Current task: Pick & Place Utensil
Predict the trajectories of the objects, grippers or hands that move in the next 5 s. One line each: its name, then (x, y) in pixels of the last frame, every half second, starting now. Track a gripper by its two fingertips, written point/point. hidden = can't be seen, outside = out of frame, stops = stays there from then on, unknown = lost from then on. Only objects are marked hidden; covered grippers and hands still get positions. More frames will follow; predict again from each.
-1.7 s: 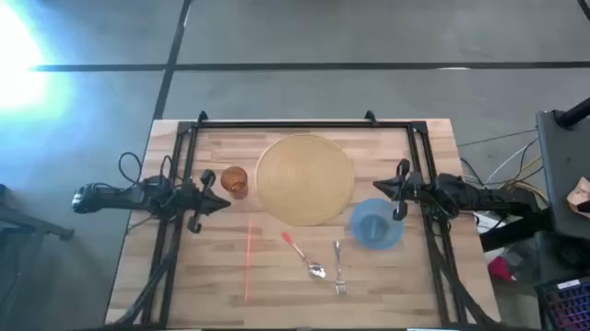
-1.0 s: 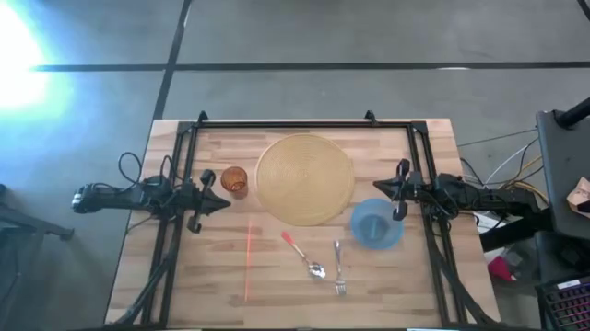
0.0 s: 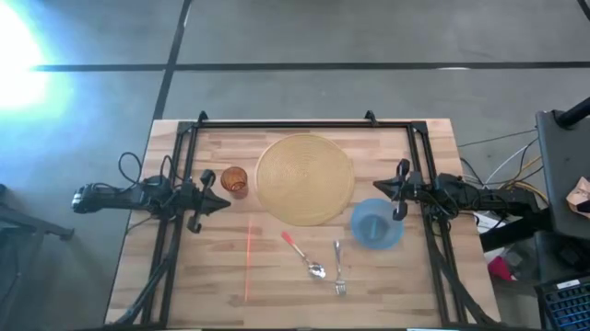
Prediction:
robot's right gripper: (373, 184)/(373, 184) (373, 184)/(373, 184) (373, 184)/(373, 184) (373, 184)/(373, 184) (373, 184)/(373, 184) (373, 184)/(373, 184) (376, 174)/(376, 174) (378, 173)/(380, 167) (398, 162)/(400, 154) (396, 164)/(400, 155) (393, 188)/(399, 180)

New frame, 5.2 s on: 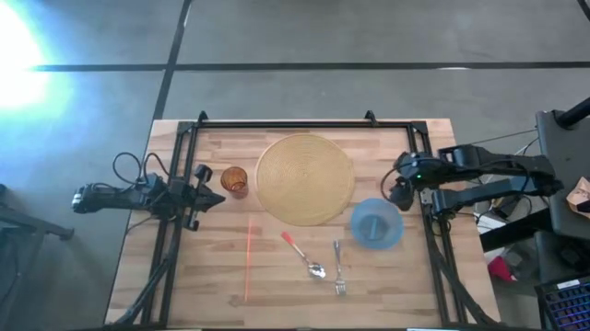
blue plastic bowl: (376, 224) (376, 224) (376, 224) (376, 224) (376, 224) (374, 224) (366, 220) (349, 199) (333, 169) (322, 171) (312, 176)
robot's right gripper: (390, 191)/(395, 183) (388, 203)/(393, 194) (387, 208)/(393, 199) (386, 208)/(391, 200) (386, 208)/(390, 201) (389, 210)/(391, 208) (383, 206)/(383, 206) (362, 183)/(362, 183) (350, 156)/(350, 156) (339, 156)/(339, 155) (326, 167)/(326, 167)

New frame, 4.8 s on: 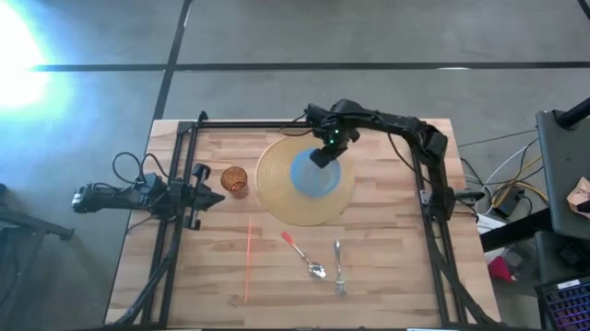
blue plastic bowl: (315, 172) (307, 181) stops
robot's left gripper: (226, 200)/(226, 200) (226, 198)/(226, 198) (224, 196)/(224, 196) (224, 196)/(224, 196) (224, 196)/(224, 196) (224, 196)/(224, 196) (230, 197)/(229, 202) (228, 188)/(226, 198) (234, 177)/(234, 187) (234, 179)/(234, 189) (235, 185)/(235, 194)
robot's right gripper: (331, 161)/(331, 161) (316, 171)/(316, 170) (317, 171)/(318, 171) (320, 169)/(320, 169) (319, 170)/(321, 168) (320, 165)/(324, 160) (326, 158)/(329, 151) (335, 171)/(336, 165) (338, 167)/(340, 161) (335, 175)/(337, 169) (337, 178)/(338, 174)

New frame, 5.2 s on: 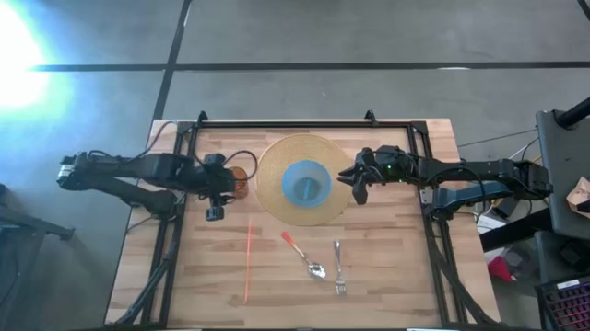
amber cup: (235, 182) (235, 182) (235, 182) (235, 182) (235, 182) (235, 180) (246, 155) (261, 132) (261, 141) (260, 141) (262, 147)
robot's left gripper: (235, 187)/(235, 196) (235, 184)/(236, 193) (238, 184)/(239, 193) (239, 187)/(240, 195) (240, 191)/(240, 192) (240, 189)/(240, 189) (252, 165)/(252, 165) (258, 140)/(258, 140) (260, 140)/(261, 141) (263, 143)/(263, 143) (267, 150)/(267, 150)

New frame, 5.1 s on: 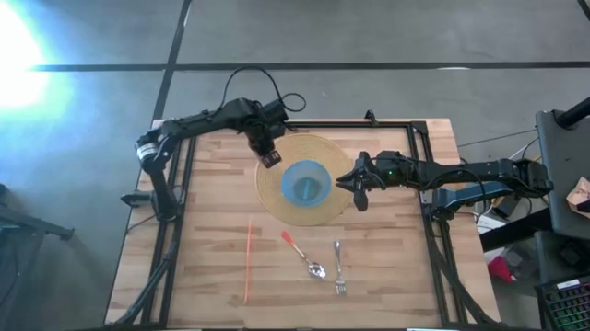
robot's left gripper: (268, 152)/(268, 152) (273, 158)/(273, 159) (273, 161)/(273, 162) (268, 165)/(269, 166) (268, 166)/(269, 168) (268, 162)/(269, 169) (267, 158)/(268, 166) (263, 158)/(265, 166) (264, 182)/(265, 191) (264, 205)/(266, 215) (260, 219)/(263, 229)

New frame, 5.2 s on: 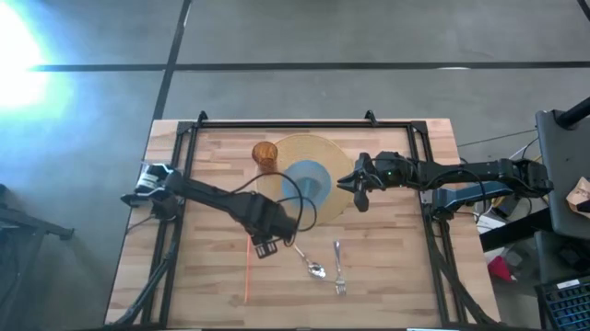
orange straw: (248, 260) (248, 260) (248, 260) (248, 260) (248, 260) (248, 260) (248, 260) (248, 260) (245, 259) (238, 251) (231, 239)
robot's left gripper: (258, 225)/(261, 234) (252, 234)/(256, 243) (245, 222)/(251, 229) (246, 223)/(253, 229) (246, 224)/(254, 231) (245, 231)/(252, 238) (248, 233)/(255, 240) (247, 234)/(254, 241) (247, 237)/(253, 243) (248, 241)/(249, 242) (252, 237)/(252, 237)

